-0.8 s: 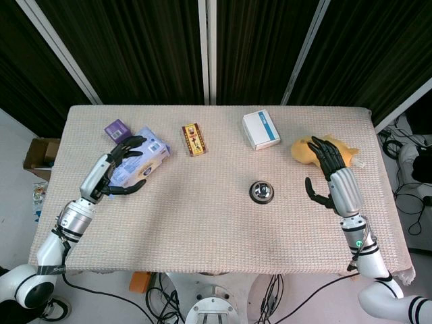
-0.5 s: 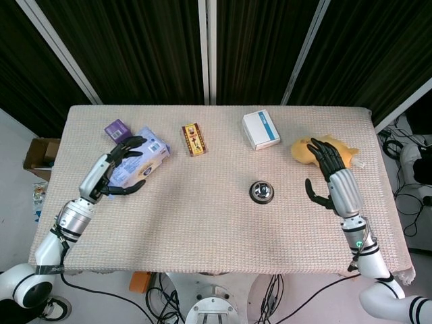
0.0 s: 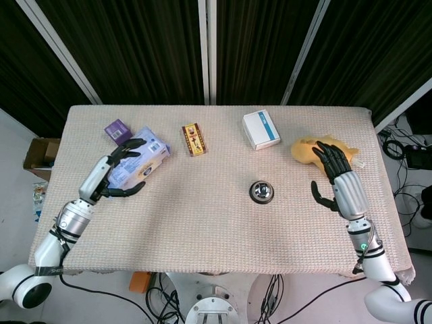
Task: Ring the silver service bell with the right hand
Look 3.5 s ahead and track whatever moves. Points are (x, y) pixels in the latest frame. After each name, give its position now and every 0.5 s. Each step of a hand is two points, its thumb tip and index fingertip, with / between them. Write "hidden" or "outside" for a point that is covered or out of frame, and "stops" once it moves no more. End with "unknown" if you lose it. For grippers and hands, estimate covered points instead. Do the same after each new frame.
left robot hand: (144, 183)/(146, 142) (138, 184)/(140, 145) (135, 182)/(137, 146) (132, 181)/(134, 146) (130, 181)/(132, 145) stops
right robot hand: (313, 182)/(313, 148) (310, 196)/(296, 169) (293, 204)/(275, 181) (283, 208)/(264, 188) stops

